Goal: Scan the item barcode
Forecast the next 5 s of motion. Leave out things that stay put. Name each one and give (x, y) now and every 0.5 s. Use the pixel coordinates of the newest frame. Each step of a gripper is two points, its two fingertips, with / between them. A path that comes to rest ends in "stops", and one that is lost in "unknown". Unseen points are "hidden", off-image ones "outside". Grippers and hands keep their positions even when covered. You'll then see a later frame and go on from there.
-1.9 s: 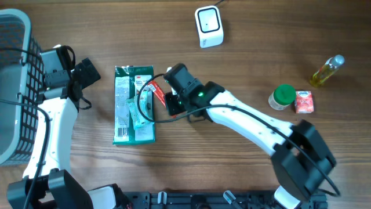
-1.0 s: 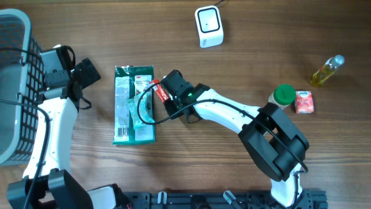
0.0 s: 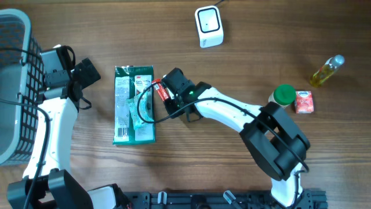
red stick sachet: (166, 99) (166, 98) (165, 98) (157, 91) (141, 111) (152, 111) (167, 110) (167, 110) (158, 95) (146, 98) (141, 109)
right gripper: (167, 108)/(172, 104) (167, 109)/(172, 105) (166, 109)/(172, 105) (163, 106)/(168, 102) (151, 121)/(154, 117) (152, 121)/(157, 115) (154, 121)/(161, 113) (162, 118)/(170, 113) (158, 115)/(164, 113) (149, 119)/(155, 116) (144, 127)/(149, 124)

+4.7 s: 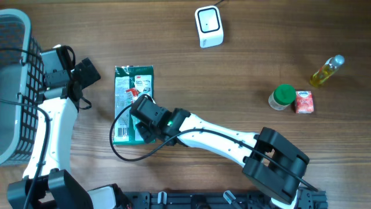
right gripper: (145, 126)/(150, 123) (142, 127)/(148, 125) (143, 122)/(147, 116) (143, 116)/(146, 106) (142, 126)/(146, 116) (142, 128)/(145, 120) (141, 129)/(144, 121) (140, 128)/(143, 121) (141, 126)/(143, 120) (141, 126)/(143, 121) (141, 129)/(143, 125)

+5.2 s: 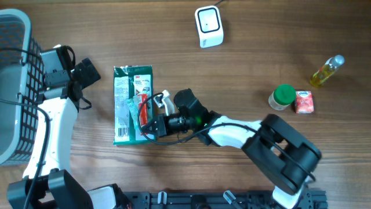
red stick sachet: (143, 114) (180, 99) (212, 42) (218, 6) (222, 21) (224, 30) hidden (250, 103) hidden hidden (257, 104)
right gripper: (141, 131)/(143, 126) (176, 119)/(178, 114) (208, 75)/(212, 73) (228, 20)/(232, 17) (230, 33)/(234, 30) (234, 60)/(238, 57) (240, 109)/(246, 108) (247, 115)/(253, 114) (248, 118)/(255, 116) (248, 122)/(257, 118) (176, 98)/(174, 88)

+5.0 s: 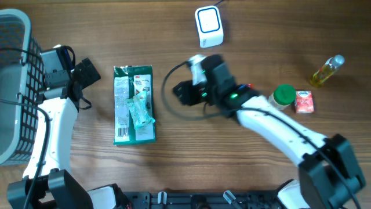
small light teal packet: (140, 110) (140, 110) (140, 110) (141, 110) (139, 110) (170, 80) (190, 106) (190, 106) (186, 108) (182, 109) (179, 110)
right gripper: (176, 98)/(174, 88) (151, 121)/(148, 110) (148, 120)/(146, 112) (162, 114)/(157, 103) (145, 121)/(142, 116) (176, 91)/(175, 86) (184, 109)/(185, 100) (184, 106)/(185, 96) (177, 112)/(178, 104) (170, 117)/(171, 111) (167, 121)/(168, 115)

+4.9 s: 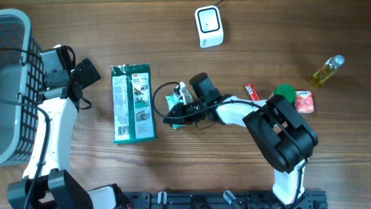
small light teal packet: (179, 110) (180, 109) (181, 109) (181, 109) (180, 109) (180, 108) (180, 108) (181, 105) (183, 99) (183, 95) (183, 95)
right gripper: (164, 122)/(165, 117) (177, 116)/(180, 107) (187, 114)/(187, 99) (190, 110)/(189, 93) (177, 116)/(176, 99) (161, 124)/(160, 108) (152, 130)/(152, 114) (160, 128)/(159, 113) (178, 114)/(178, 100) (190, 97)/(191, 81) (188, 98)/(189, 80)

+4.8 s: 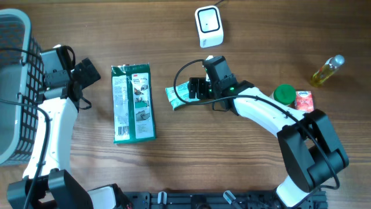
small light teal packet: (183, 95) (183, 95) (181, 96) (178, 96) (177, 96) (178, 96) (179, 96) (181, 98) (216, 23) hidden hidden
right gripper: (190, 98)/(191, 79) (186, 99)/(186, 81) (188, 93)/(188, 83) (188, 93)/(190, 87) (187, 95)/(189, 90) (188, 95)/(190, 90) (188, 95)/(190, 91) (191, 96)/(193, 91) (227, 38)/(228, 33) (218, 16)/(223, 14) (217, 22)/(221, 19)

